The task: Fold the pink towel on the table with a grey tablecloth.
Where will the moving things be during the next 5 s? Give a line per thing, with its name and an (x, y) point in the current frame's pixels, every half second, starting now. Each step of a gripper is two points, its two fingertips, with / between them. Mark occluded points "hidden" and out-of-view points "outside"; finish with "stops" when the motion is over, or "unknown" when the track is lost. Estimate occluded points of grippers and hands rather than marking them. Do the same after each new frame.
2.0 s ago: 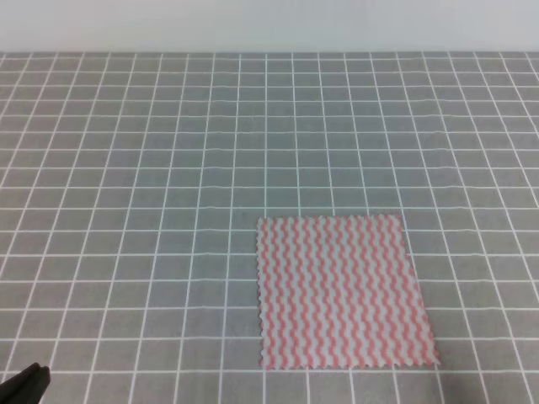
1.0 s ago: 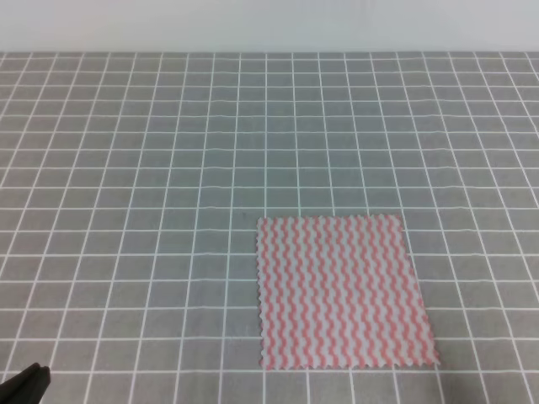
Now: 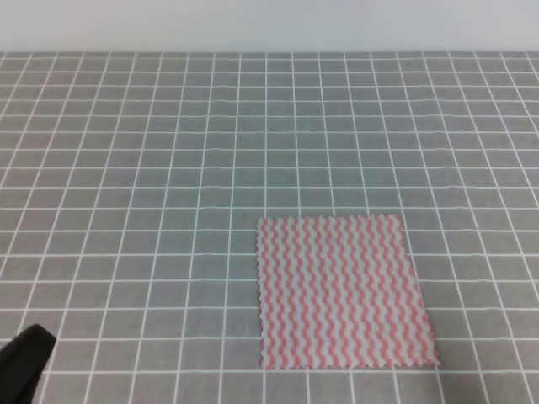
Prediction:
left gripper: (38, 326)/(55, 338) (3, 311)/(19, 322) (19, 287)/(35, 300) (151, 278)/(153, 291) (160, 279)/(160, 294) (186, 287)/(186, 301) (188, 289)/(187, 304) (189, 290)/(188, 305) stops
right gripper: outside outside outside (510, 282)/(512, 292) (426, 300)/(426, 317) (423, 305)/(423, 328) (419, 320)/(420, 349) (416, 325)/(418, 357) (415, 323)/(418, 356) stops

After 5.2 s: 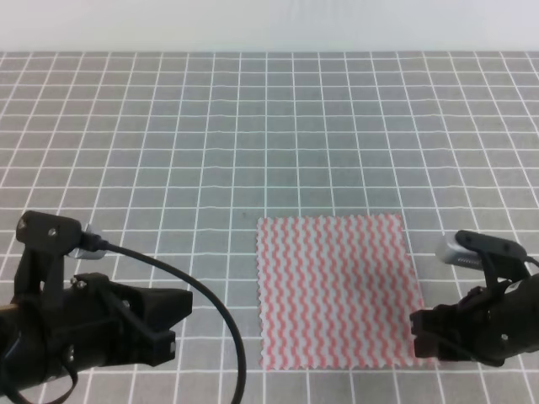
pink zigzag towel: (341, 293) (341, 293) (338, 291) (333, 286) (330, 278) stops
left gripper: (191, 294)/(190, 309) (192, 294)/(191, 309) (192, 294)/(191, 309) (206, 297)/(211, 316) (244, 306)/(262, 333) (263, 298)/(283, 328) (276, 323)/(294, 353) (277, 328)/(290, 362) (263, 343)/(273, 374) (266, 344)/(282, 374) (276, 329)/(292, 354)
right gripper: (413, 321)/(417, 353) (412, 323)/(419, 353) (412, 318)/(420, 340) (406, 288)/(411, 304) (400, 259)/(403, 274) (399, 257)/(402, 271) (398, 256)/(402, 269) (397, 254)/(401, 267) stops

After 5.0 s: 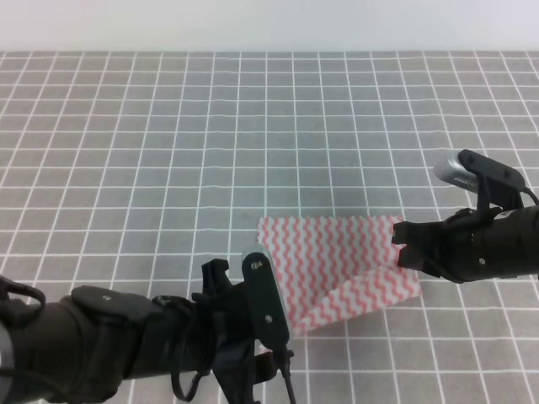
pink zigzag towel: (330, 275) (330, 275) (330, 275) (332, 272) (336, 266) (338, 259) (338, 257) (337, 255) stops
left gripper: (276, 329)/(292, 354) (273, 339)/(286, 364) (272, 347)/(280, 363) (274, 324)/(278, 333) (274, 285)/(278, 293) (272, 253)/(275, 260) (269, 246)/(271, 253) (270, 240)/(272, 248) (271, 234)/(273, 242) (271, 230)/(273, 239) (274, 230)/(279, 243)
right gripper: (397, 252)/(399, 265) (396, 252)/(399, 265) (396, 252)/(398, 264) (397, 251)/(399, 263) (398, 247)/(401, 260) (398, 238)/(401, 250) (389, 231)/(392, 243) (392, 225)/(395, 238) (394, 220)/(398, 233) stops

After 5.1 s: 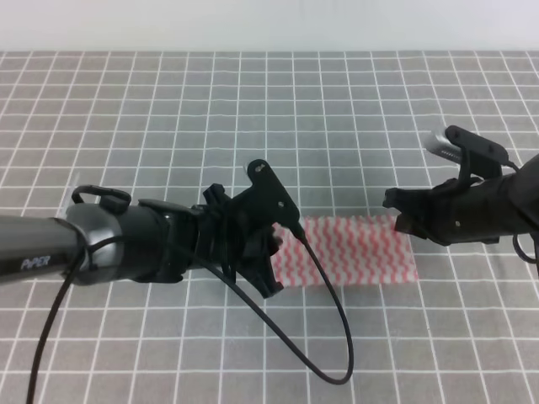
left gripper: (275, 230)/(280, 244) (253, 185)/(271, 214) (265, 174)/(281, 203) (283, 205)/(292, 227) (293, 222)/(297, 243) (303, 222)/(304, 243) (313, 221)/(311, 243) (305, 202)/(305, 222) (298, 201)/(296, 219) (288, 237)/(286, 254) (287, 237)/(285, 255)
right gripper: (392, 216)/(397, 230) (381, 205)/(384, 220) (373, 214)/(375, 231) (372, 223)/(374, 240) (372, 221)/(374, 238) (373, 220)/(375, 237) (373, 219)/(376, 236) (374, 218)/(376, 236) (374, 220)/(377, 237) (377, 223)/(380, 242) (386, 225)/(387, 246)

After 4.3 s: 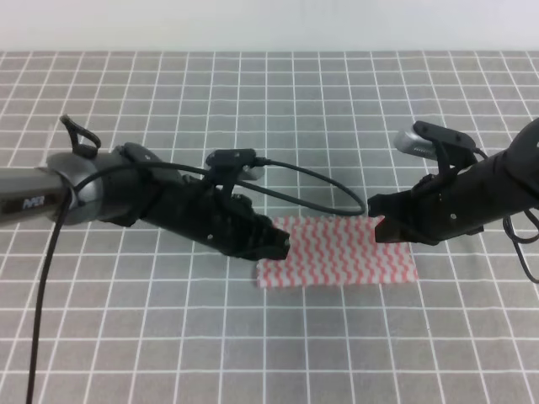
pink zigzag towel: (336, 252) (336, 252) (336, 252) (336, 252) (336, 252) (336, 252) (336, 252) (336, 252) (336, 252) (336, 252) (318, 250)
right gripper: (374, 223)/(376, 241) (383, 224)/(384, 245) (391, 225)/(392, 248) (394, 223)/(394, 247) (393, 220)/(393, 242) (391, 223)/(391, 246) (391, 223)/(391, 247) (393, 225)/(392, 246) (390, 231)/(388, 246) (392, 242)/(393, 252) (344, 226)/(344, 237)

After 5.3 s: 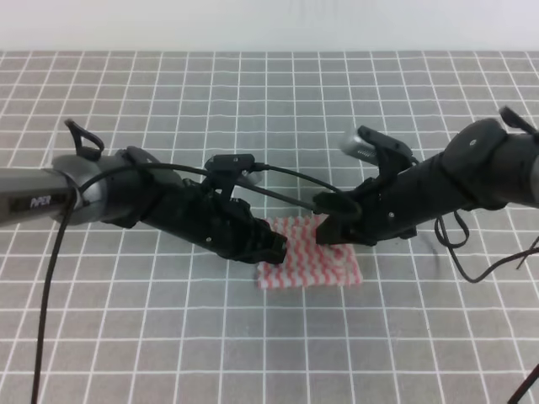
pink zigzag towel: (308, 252) (305, 250) (302, 250) (298, 249) stops
left gripper: (286, 240)/(283, 258) (273, 234)/(270, 248) (268, 235)/(266, 247) (269, 240)/(266, 252) (269, 245)/(267, 257) (266, 241)/(264, 253) (253, 227)/(251, 240) (258, 229)/(255, 242) (277, 243)/(273, 255) (279, 261)/(275, 273) (219, 215)/(223, 239)
right gripper: (318, 231)/(318, 242) (311, 224)/(312, 235) (300, 221)/(301, 232) (285, 220)/(287, 231) (274, 222)/(276, 233) (274, 229)/(276, 240) (273, 230)/(275, 241) (280, 235)/(282, 246) (305, 253)/(308, 264) (319, 261)/(323, 272) (341, 231)/(346, 247)

